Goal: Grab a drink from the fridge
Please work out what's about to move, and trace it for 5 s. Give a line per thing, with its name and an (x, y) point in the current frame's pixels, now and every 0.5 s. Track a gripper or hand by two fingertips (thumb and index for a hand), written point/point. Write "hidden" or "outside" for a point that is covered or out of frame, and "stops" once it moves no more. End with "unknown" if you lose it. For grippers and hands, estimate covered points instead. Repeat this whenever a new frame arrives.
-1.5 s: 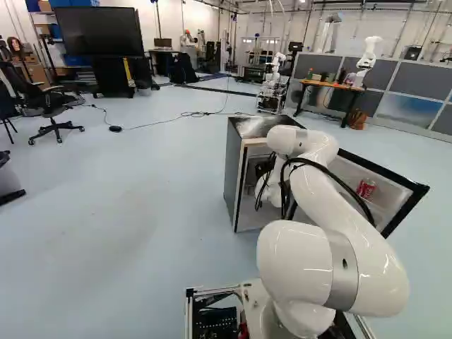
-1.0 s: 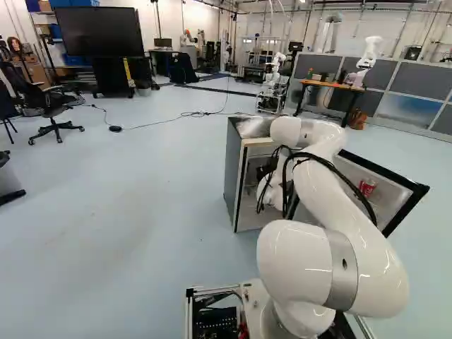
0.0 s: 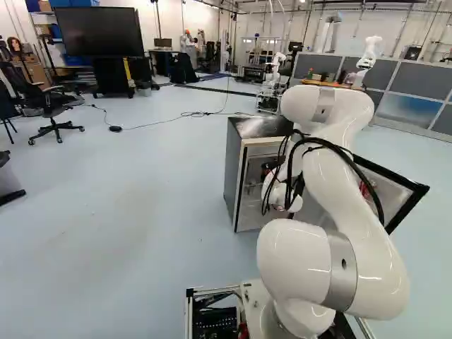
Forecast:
red soda can: (270, 174) (272, 175) (273, 175) (277, 171) (279, 166) (281, 161) (283, 156) (284, 150) (285, 145) (283, 142) (281, 140)
robot's right gripper: (263, 173)/(270, 173) (266, 174)/(273, 174) (268, 174)/(277, 174) (271, 171)/(280, 171) (273, 164)/(282, 164) (274, 158)/(284, 158) (276, 151)/(286, 151) (278, 144)/(288, 144) (277, 137)/(288, 137) (275, 135)/(284, 135) (273, 133)/(282, 133)

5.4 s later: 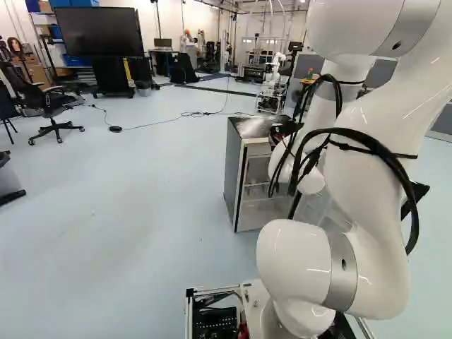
red soda can: (280, 138) (278, 135) (276, 132) (274, 130) stops
robot's right gripper: (271, 131)/(281, 130) (271, 125)/(280, 124) (269, 123)/(278, 122) (267, 124)/(276, 123) (266, 125)/(274, 124) (259, 127)/(282, 124) (264, 125)/(291, 121) (275, 120)/(304, 117) (287, 114)/(318, 111) (299, 115)/(331, 112) (311, 121)/(343, 118)

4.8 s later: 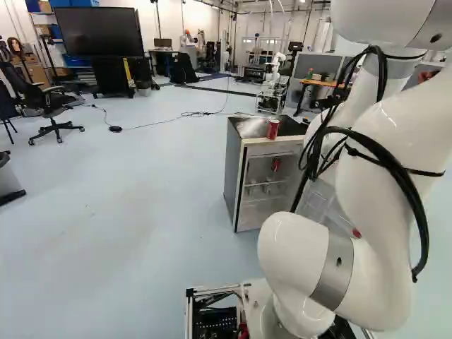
human hand on the left: outside outside (309, 98)/(310, 102) (292, 93)/(293, 97) (270, 85)/(271, 89) (254, 79)/(256, 83) (250, 76)/(252, 80) (249, 77)/(250, 80) (246, 78)/(247, 81) (248, 80)/(247, 83) (271, 87)/(269, 91)
human hand on the right: outside (347, 52)/(352, 43) outside outside outside outside outside outside outside (275, 85)/(277, 88) outside
robot's right gripper: (306, 118)/(338, 116) (317, 124)/(351, 122) (329, 130)/(364, 128) (341, 133)/(378, 133) (353, 136)/(392, 138) (361, 144)/(399, 148) (367, 143)/(404, 147) (368, 146)/(404, 150) (365, 153)/(399, 157) (362, 160)/(395, 166) (361, 165)/(393, 170)

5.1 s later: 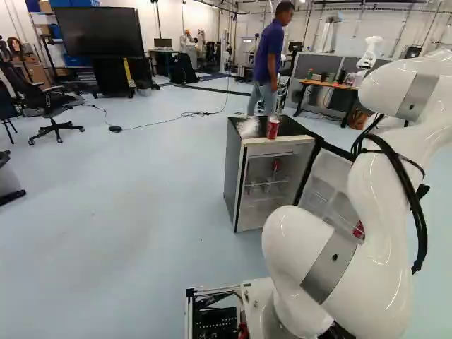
black mini fridge door: (349, 201) (348, 201) (345, 203) (339, 206) (334, 208) (329, 210) (322, 211) (314, 212) (308, 212) (303, 211) (298, 211)
human hand on the left: (276, 89)/(274, 93) (290, 92)/(287, 96) (308, 95)/(305, 99) (331, 100)/(328, 105) (346, 109)/(343, 114) (355, 120)/(352, 125) outside outside outside outside outside
human hand on the right: outside outside outside (365, 96)/(367, 100) (376, 101)/(378, 106) outside outside outside (441, 178)/(438, 185) outside outside
robot's right gripper: (360, 165)/(393, 171) (359, 167)/(392, 173) (357, 169)/(391, 176) (355, 171)/(390, 178) (354, 174)/(388, 181) (351, 176)/(386, 184) (347, 179)/(383, 187) (343, 182)/(379, 191) (337, 186)/(374, 195) (330, 190)/(367, 199) (320, 192)/(357, 201)

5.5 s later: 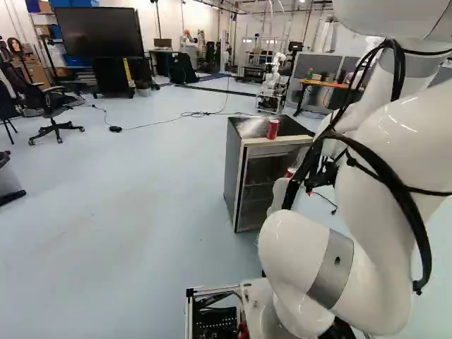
black mini fridge door: (292, 210) (287, 208) (282, 206) (278, 204) (277, 200) (276, 196) (275, 193) (275, 190) stops
robot's right gripper: (309, 194)/(346, 201) (298, 194)/(333, 198) (285, 188)/(318, 190) (274, 182)/(305, 181) (268, 175)/(297, 172) (264, 168)/(292, 165) (260, 161)/(287, 158) (258, 157)/(285, 153) (258, 154)/(284, 150) stops

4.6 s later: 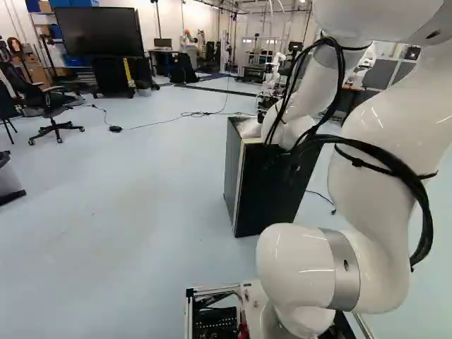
robot's right gripper: (258, 152)/(284, 148) (259, 153)/(287, 150) (259, 147)/(287, 143) (260, 133)/(288, 130) (260, 124)/(287, 122) (259, 123)/(286, 121) (258, 128)/(285, 130) (258, 129)/(284, 132) (257, 128)/(283, 131) (265, 128)/(274, 130) (266, 124)/(274, 125)

